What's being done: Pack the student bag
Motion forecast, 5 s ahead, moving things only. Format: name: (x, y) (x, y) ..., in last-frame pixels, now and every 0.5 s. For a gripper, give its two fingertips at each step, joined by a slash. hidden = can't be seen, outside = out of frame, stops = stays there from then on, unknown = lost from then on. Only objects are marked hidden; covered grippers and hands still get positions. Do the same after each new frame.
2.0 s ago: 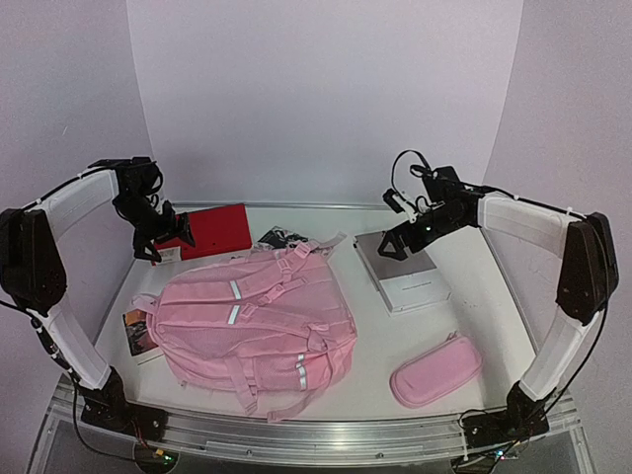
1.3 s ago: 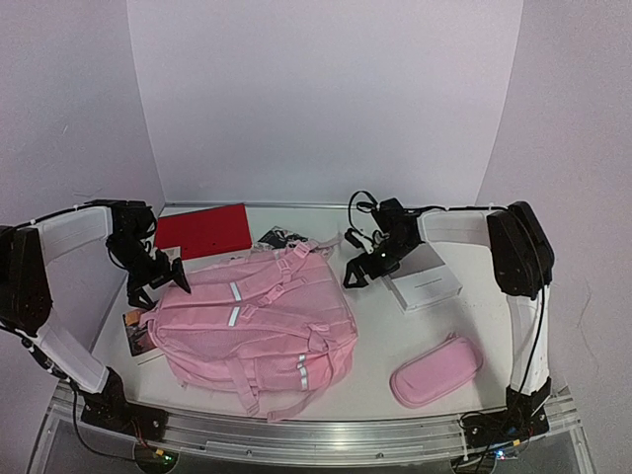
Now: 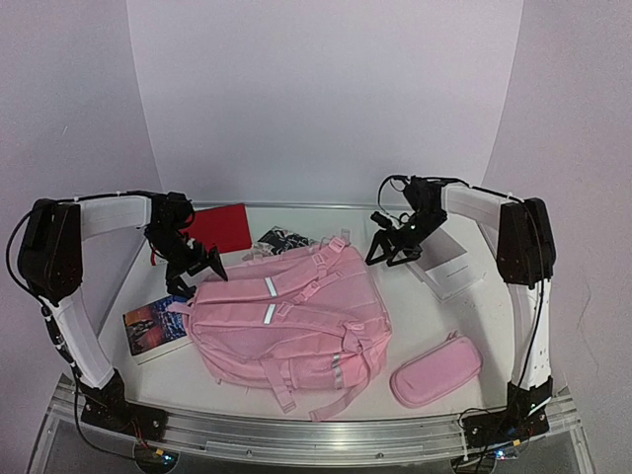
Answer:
pink backpack: (290, 318) (291, 318) (292, 316) (278, 246) (281, 220) (287, 233) (296, 273) (303, 307) (306, 313) (309, 312) (312, 279)
left gripper: (192, 296)/(227, 279) (192, 283)/(221, 266) (204, 278)/(219, 273) (196, 197)/(214, 193) (202, 191)/(204, 186) (199, 183)/(190, 179) (188, 198)/(184, 193) (175, 264)/(202, 249) (191, 285)/(215, 274) (215, 294)/(228, 291) (226, 271)/(234, 270)
right gripper: (366, 263)/(388, 265) (351, 249)/(370, 251) (342, 261)/(351, 259) (344, 192)/(354, 194) (349, 189)/(356, 194) (361, 218)/(365, 228) (380, 266)/(387, 279) (401, 304)/(423, 308) (392, 301)/(412, 302) (377, 287)/(389, 287) (371, 248)/(379, 247)

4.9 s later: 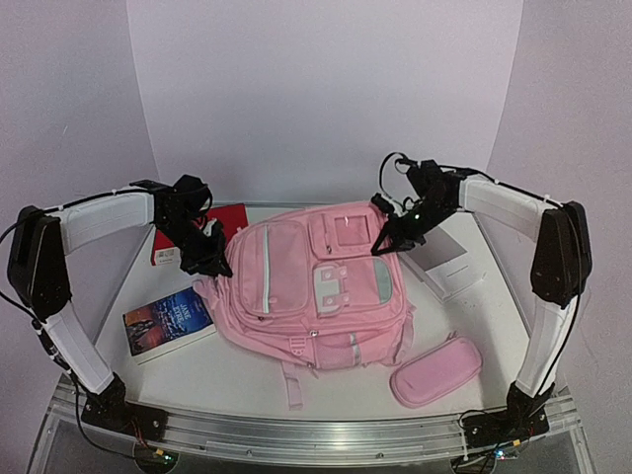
pink backpack: (312, 286) (312, 250) (311, 263) (311, 263) (311, 263) (309, 252) (306, 241) (305, 238) stops
left gripper: (223, 276)/(232, 276) (236, 249)/(244, 246) (207, 250)/(233, 236) (209, 264)/(234, 249) (211, 278)/(234, 263) (232, 283)/(254, 272) (255, 288)/(276, 282) (271, 278)/(283, 274) (280, 270)/(285, 267) (275, 275)/(282, 269) (274, 278)/(281, 271)
right gripper: (372, 254)/(381, 253) (363, 223)/(372, 222) (372, 241)/(398, 243) (353, 278)/(370, 279) (334, 315)/(343, 315) (321, 284)/(329, 285) (306, 247)/(313, 250) (303, 242)/(310, 245) stops

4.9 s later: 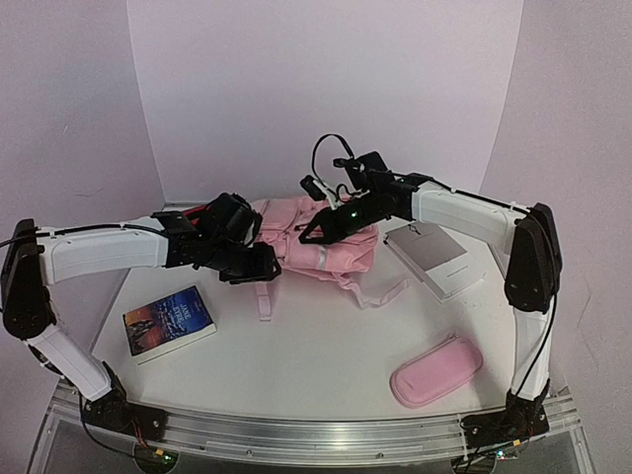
left gripper: (274, 278)/(281, 272) (274, 273)/(279, 268) (255, 270)/(259, 263) (236, 271)/(241, 262) (260, 274)/(264, 270) (262, 272)/(267, 269) (265, 272)/(269, 269) (268, 275)/(272, 272) (265, 272)/(269, 268) (244, 271)/(248, 268) (236, 282)/(240, 279)
right gripper: (299, 240)/(306, 243) (297, 239)/(304, 242) (297, 242)/(304, 245) (298, 247)/(305, 250) (298, 247)/(305, 250) (298, 247)/(305, 250) (299, 246)/(306, 249) (299, 241)/(306, 244) (298, 240)/(305, 243) (306, 245)/(313, 247) (355, 255)/(362, 257)

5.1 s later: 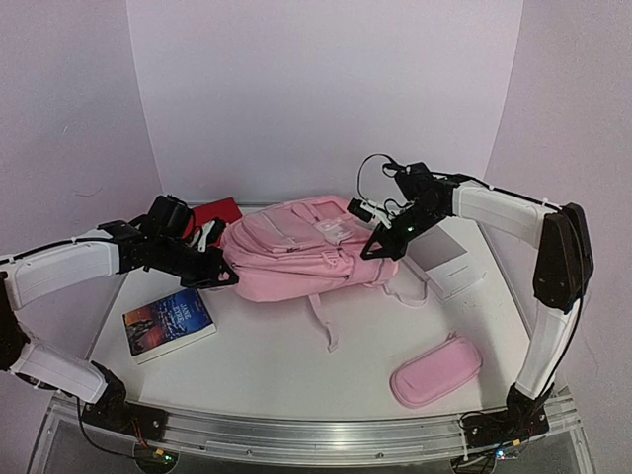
pink backpack: (307, 248) (312, 250) (316, 251) (321, 253) (325, 256) (331, 261) (336, 265) (338, 265) (336, 268) (335, 271) (341, 276)
left gripper: (235, 283)/(239, 280) (248, 282)/(252, 279) (260, 281)/(264, 278) (268, 278)/(271, 275) (260, 271)/(264, 267) (263, 270)/(267, 266) (269, 267)/(273, 263) (271, 266)/(275, 262) (264, 259)/(268, 255) (258, 252)/(262, 248) (266, 252)/(270, 248)
right gripper: (361, 257)/(368, 259) (334, 263)/(341, 265) (306, 269)/(314, 271) (292, 272)/(300, 274) (315, 265)/(322, 268) (333, 268)/(339, 254) (322, 280)/(327, 251) (291, 273)/(297, 264) (300, 259)/(306, 258) (316, 248)/(322, 250) (337, 246)/(343, 248)

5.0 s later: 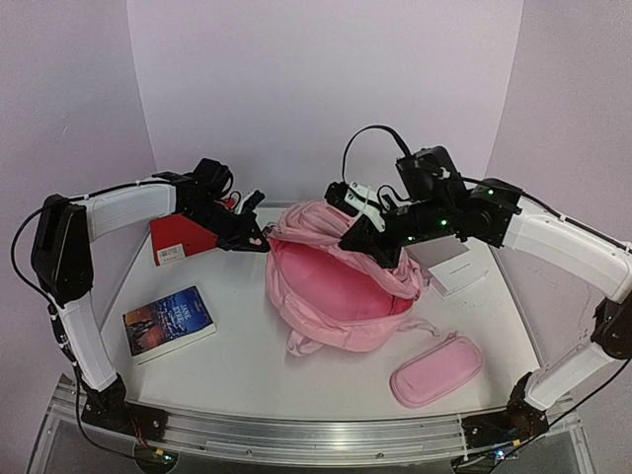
pink backpack: (342, 276) (335, 276) (333, 288) (329, 279) (327, 274) stops
red binder: (199, 230) (199, 230) (199, 230) (199, 230) (199, 230) (199, 230) (200, 230) (203, 231) (199, 228) (185, 221) (195, 211)
left gripper: (267, 252)/(271, 248) (262, 240)/(268, 232) (235, 222)/(252, 213) (180, 247)/(202, 228) (149, 256)/(167, 236) (149, 254)/(160, 241) (154, 257)/(161, 248) (159, 257)/(162, 251) (159, 246)/(162, 241) (147, 217)/(150, 211) (156, 197)/(159, 190)
right gripper: (339, 246)/(345, 248) (347, 230)/(353, 232) (337, 226)/(343, 229) (311, 257)/(317, 259) (295, 270)/(304, 271) (295, 265)/(307, 266) (297, 261)/(309, 262) (298, 258)/(310, 260) (298, 257)/(310, 259) (291, 245)/(311, 246) (273, 211)/(298, 211)

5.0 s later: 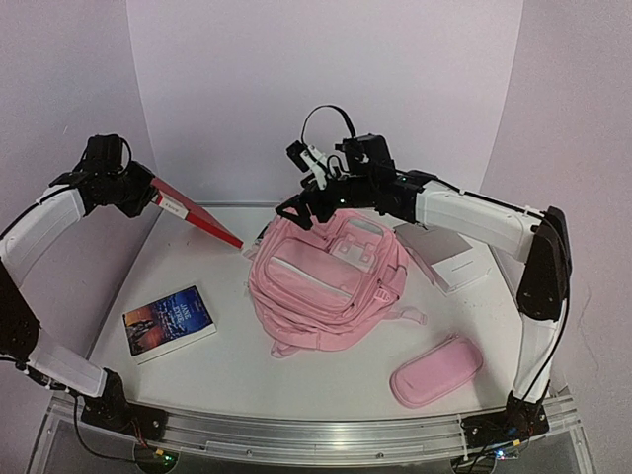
red binder: (195, 211) (206, 207) (209, 207) (209, 210) (219, 206) (224, 199) (243, 180) (304, 130) (316, 117) (313, 123) (305, 125)
left gripper: (155, 198)/(158, 191) (174, 190)/(178, 181) (186, 184)/(191, 176) (197, 180)/(202, 173) (205, 176)/(209, 170) (190, 160)/(204, 136) (189, 150)/(210, 113) (225, 159)/(243, 124) (253, 156)/(263, 125) (260, 147)/(270, 122) (262, 147)/(271, 129)
right gripper: (276, 210)/(301, 210) (225, 224)/(247, 216) (211, 224)/(229, 214) (210, 218)/(226, 210) (212, 204)/(225, 204) (226, 188)/(236, 190) (263, 164)/(270, 166) (344, 116)/(349, 125) (363, 103)/(369, 116) (361, 111)/(367, 125) (353, 115)/(359, 129)

